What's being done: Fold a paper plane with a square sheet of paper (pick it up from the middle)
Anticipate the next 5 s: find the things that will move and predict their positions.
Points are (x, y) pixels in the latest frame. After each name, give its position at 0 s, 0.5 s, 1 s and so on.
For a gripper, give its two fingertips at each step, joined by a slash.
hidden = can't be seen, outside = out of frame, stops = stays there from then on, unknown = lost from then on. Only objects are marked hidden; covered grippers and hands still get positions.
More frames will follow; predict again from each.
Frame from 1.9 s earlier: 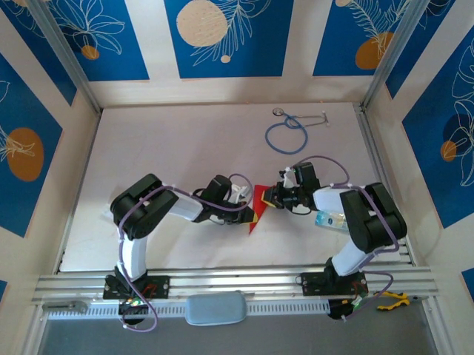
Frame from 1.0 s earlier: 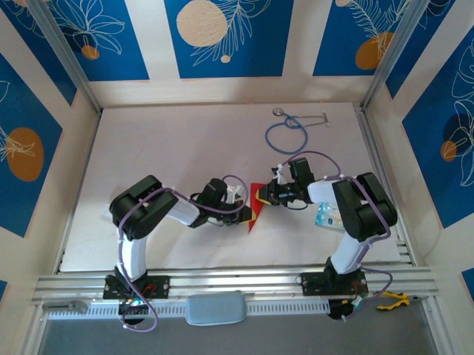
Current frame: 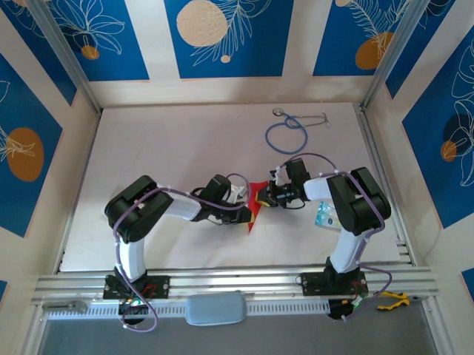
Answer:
robot's left gripper: (253, 222)/(253, 221) (251, 224)/(251, 224) (250, 228)/(250, 228) (249, 230)/(249, 230) (247, 233)/(247, 233) (243, 243)/(244, 243) (252, 223)/(253, 223) (254, 221)/(255, 221) (250, 229)/(250, 229) (243, 239)/(243, 239) (251, 215)/(252, 215)

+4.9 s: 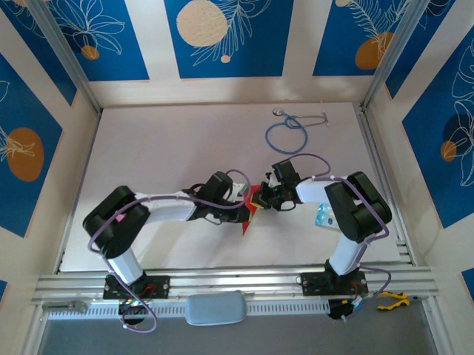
robot's left gripper: (249, 218)/(250, 218) (251, 215)/(251, 215) (247, 219)/(248, 219) (241, 227)/(241, 227) (231, 235)/(232, 235) (245, 214)/(245, 214) (244, 213)/(245, 213) (243, 217)/(243, 217) stops
robot's right gripper: (253, 203)/(253, 203) (253, 203)/(253, 203) (252, 204)/(252, 204) (252, 205)/(252, 205) (252, 205)/(252, 205) (252, 205)/(252, 205) (253, 205)/(254, 206) (262, 200)/(263, 201) (253, 210)/(253, 210) (263, 202)/(263, 202) (273, 195)/(273, 195)

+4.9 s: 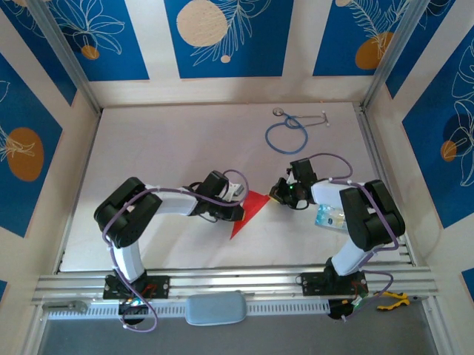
robot's left gripper: (242, 218)/(243, 218) (242, 218)/(242, 218) (242, 218)/(242, 218) (242, 218)/(242, 218) (242, 218)/(242, 218) (241, 215)/(242, 216) (254, 219)/(255, 219) (249, 223)/(250, 223) (249, 218)/(250, 218) (245, 224)/(245, 224) (233, 229)/(233, 229)
robot's right gripper: (272, 195)/(272, 196) (264, 190)/(265, 190) (262, 203)/(262, 203) (273, 196)/(273, 197) (260, 199)/(261, 200) (260, 205)/(260, 205) stops

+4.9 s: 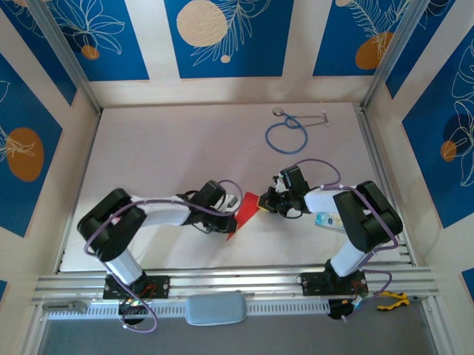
robot's left gripper: (235, 229)/(236, 229) (236, 215)/(237, 215) (224, 209)/(227, 209) (227, 213)/(231, 213) (231, 215)/(236, 215) (235, 217)/(239, 217) (236, 219)/(240, 219) stops

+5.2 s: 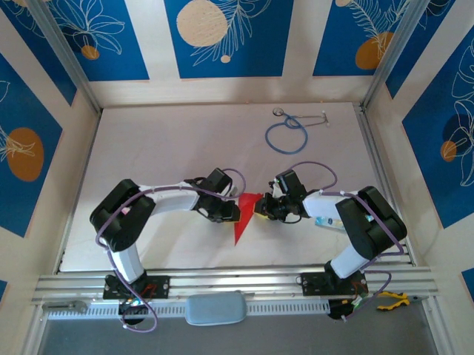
robot's left gripper: (234, 221)/(238, 221) (242, 222)/(246, 221) (244, 221)/(247, 220) (243, 218)/(244, 218) (243, 216)/(244, 215) (241, 216)/(242, 216) (238, 216)/(242, 216) (234, 209)/(241, 209) (232, 216)/(240, 215) (235, 220)/(240, 219) (239, 220)/(244, 219)

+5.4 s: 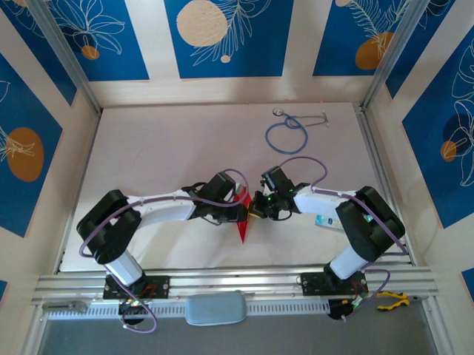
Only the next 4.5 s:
red folded paper: (241, 209) (241, 209) (241, 209) (240, 209) (240, 209) (240, 209) (241, 209) (239, 207) (228, 205) (224, 206)
robot's left gripper: (240, 218)/(246, 218) (238, 220)/(245, 220) (235, 219)/(243, 219) (234, 219)/(242, 219) (235, 219)/(242, 219) (237, 219)/(242, 219) (239, 220)/(244, 220) (239, 219)/(239, 219) (223, 210)/(224, 210) (219, 213)/(220, 213)

